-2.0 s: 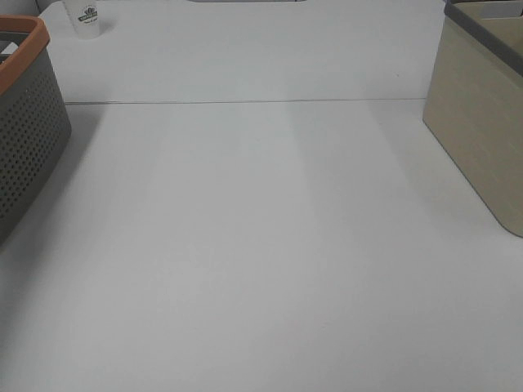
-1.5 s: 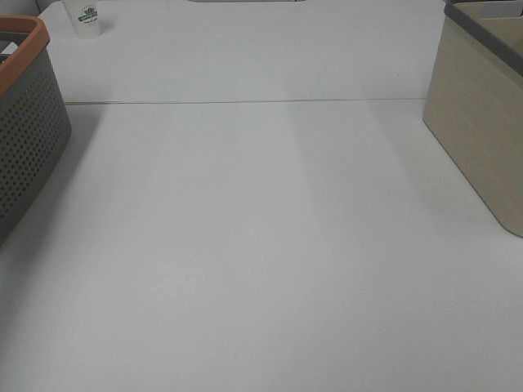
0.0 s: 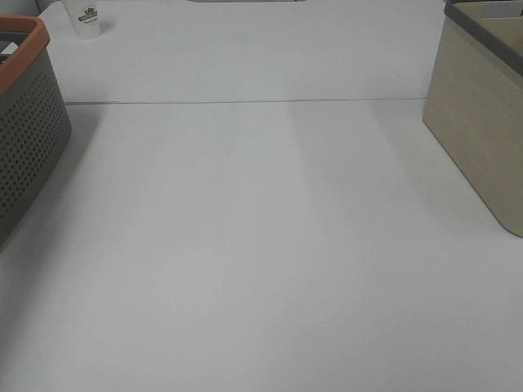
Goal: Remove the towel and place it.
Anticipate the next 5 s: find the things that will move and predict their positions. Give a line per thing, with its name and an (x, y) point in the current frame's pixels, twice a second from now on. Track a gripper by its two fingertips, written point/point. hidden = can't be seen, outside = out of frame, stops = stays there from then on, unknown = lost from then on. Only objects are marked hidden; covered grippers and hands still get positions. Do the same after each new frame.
dark grey towel: hidden hidden hidden (124, 29) (158, 39) (204, 60) (217, 82) (231, 114) (217, 130) (212, 123) (221, 127)
right gripper: outside outside outside outside outside outside outside outside (370, 166)/(400, 117) (313, 172)/(341, 134) (264, 203)/(291, 165)

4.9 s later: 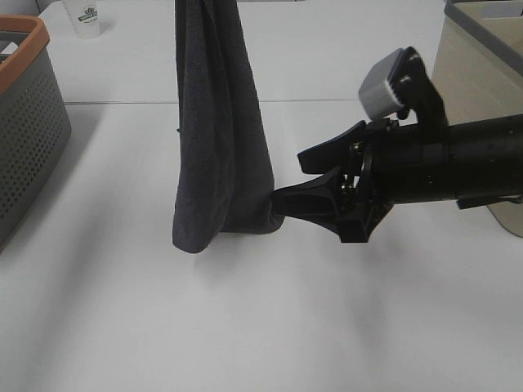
dark grey towel: (221, 127) (219, 127) (216, 128) (208, 128) (205, 128) (207, 127) (207, 113) (206, 96) (214, 83) (235, 75) (244, 65)
right gripper: (272, 201)/(299, 162) (241, 209)/(268, 172) (211, 217)/(238, 183) (190, 231)/(215, 199) (182, 233)/(206, 207) (187, 226)/(194, 217) (232, 187)/(235, 181) (287, 141)/(289, 134) (320, 113)/(322, 106) outside outside

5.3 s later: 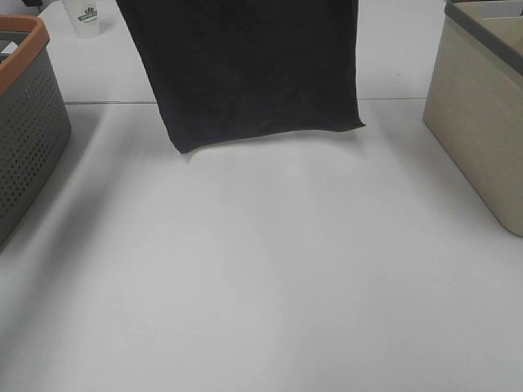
dark grey towel: (248, 57) (248, 64) (248, 99) (248, 134) (246, 168) (244, 190) (244, 200) stops
left gripper: outside outside outside (137, 162)/(136, 156) (135, 200)/(134, 195) (136, 227)/(133, 220) (146, 221)/(135, 209) (134, 142)/(130, 133) outside outside outside
right gripper: outside outside outside (344, 172)/(344, 167) (350, 215)/(350, 209) (356, 254)/(355, 244) (369, 269)/(368, 247) (382, 206)/(398, 196) (381, 71)/(396, 63) outside outside

